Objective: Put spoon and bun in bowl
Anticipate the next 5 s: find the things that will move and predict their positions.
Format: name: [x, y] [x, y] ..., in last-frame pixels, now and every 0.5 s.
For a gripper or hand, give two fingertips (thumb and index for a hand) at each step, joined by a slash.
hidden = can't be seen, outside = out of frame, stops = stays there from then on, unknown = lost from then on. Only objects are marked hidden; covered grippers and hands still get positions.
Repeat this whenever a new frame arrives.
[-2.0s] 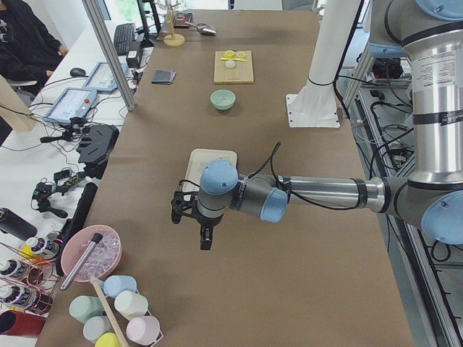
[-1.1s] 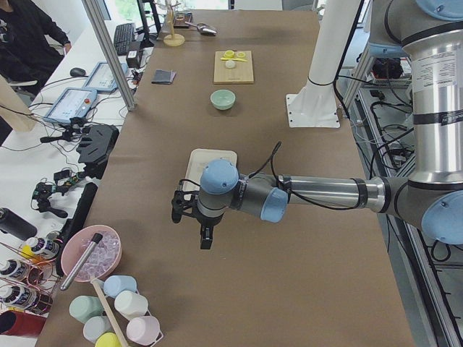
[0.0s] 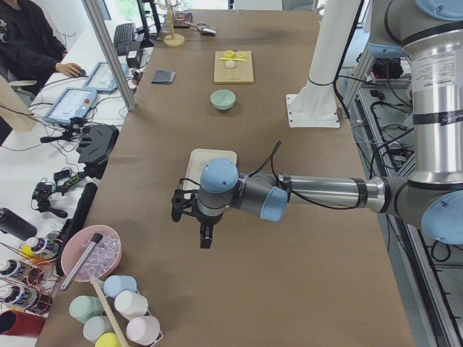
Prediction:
human hand on the left: [76, 68]/[81, 72] [72, 65]/[76, 68] outside outside outside [59, 48]/[63, 50] [55, 60]/[58, 62] [52, 70]/[54, 72] outside outside outside
human hand on the right: [64, 56]/[67, 55] [71, 61]/[77, 61] [91, 50]/[98, 49] [114, 37]/[121, 35] [101, 38]/[106, 37] [64, 48]/[68, 51] outside outside outside outside outside
robot's left gripper: [203, 243]/[205, 217] [203, 243]/[205, 217] [202, 240]/[204, 214] [192, 211]/[197, 188] [189, 164]/[190, 143] [198, 153]/[198, 135] [209, 160]/[211, 145] [212, 169]/[216, 154] [212, 174]/[216, 161] [213, 174]/[216, 163] [214, 173]/[216, 165]
robot's right gripper: [233, 10]/[233, 3] [233, 10]/[233, 3] [233, 10]/[233, 3] [232, 11]/[232, 5] [231, 12]/[231, 6] [230, 13]/[230, 7] [228, 14]/[228, 8] [227, 17]/[226, 11] stops

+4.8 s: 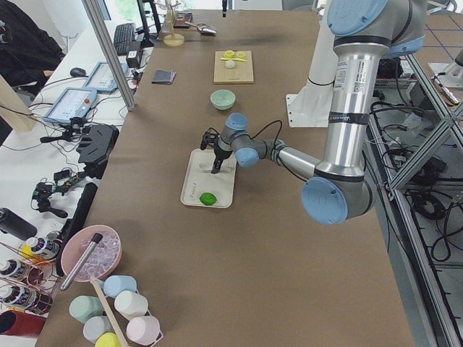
white spoon: [214, 168] [214, 160] [213, 152] [210, 128] [214, 113] [217, 108] [221, 103] [225, 102] [230, 100] [230, 96] [228, 93]
robot's left gripper: [213, 173]/[216, 164] [215, 171]/[216, 166] [216, 158]/[217, 155] [211, 130]/[212, 127] [216, 115]/[217, 113] [222, 108]/[223, 105] [223, 106]/[224, 104] [224, 107]/[225, 104] [232, 104]/[233, 102] [233, 98]/[234, 95] [230, 96]/[231, 94]
robot's right gripper: [225, 18]/[226, 13] [225, 18]/[226, 13] [224, 18]/[224, 13] [223, 29]/[223, 24] [226, 50]/[226, 44] [232, 63]/[231, 55] [233, 67]/[232, 60] [231, 66]/[231, 64] [227, 63]/[227, 61] [224, 63]/[224, 62] [223, 64]/[223, 63]

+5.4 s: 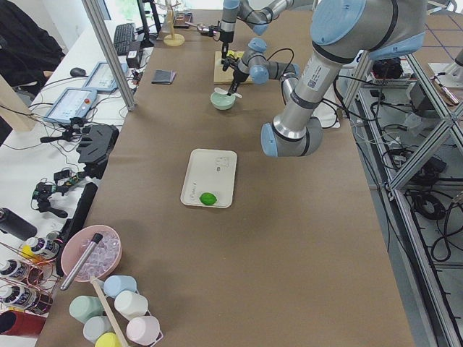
robot's left gripper: [229, 95]/[229, 93] [225, 95]/[227, 90] [214, 100]/[218, 89] [191, 118]/[198, 107] [177, 135]/[187, 121] [177, 136]/[187, 121] [174, 139]/[185, 125] [168, 165]/[176, 149] [173, 219]/[181, 196] [199, 246]/[202, 220] [200, 248]/[203, 221]
robot's right gripper: [223, 65]/[223, 64] [223, 66]/[223, 66] [221, 71]/[221, 70] [219, 81]/[219, 81] [223, 90]/[223, 88] [222, 91]/[223, 85] [220, 80]/[221, 72] [209, 47]/[209, 38] [214, 15]/[214, 7] [225, 7]/[225, 1] [226, 1]/outside

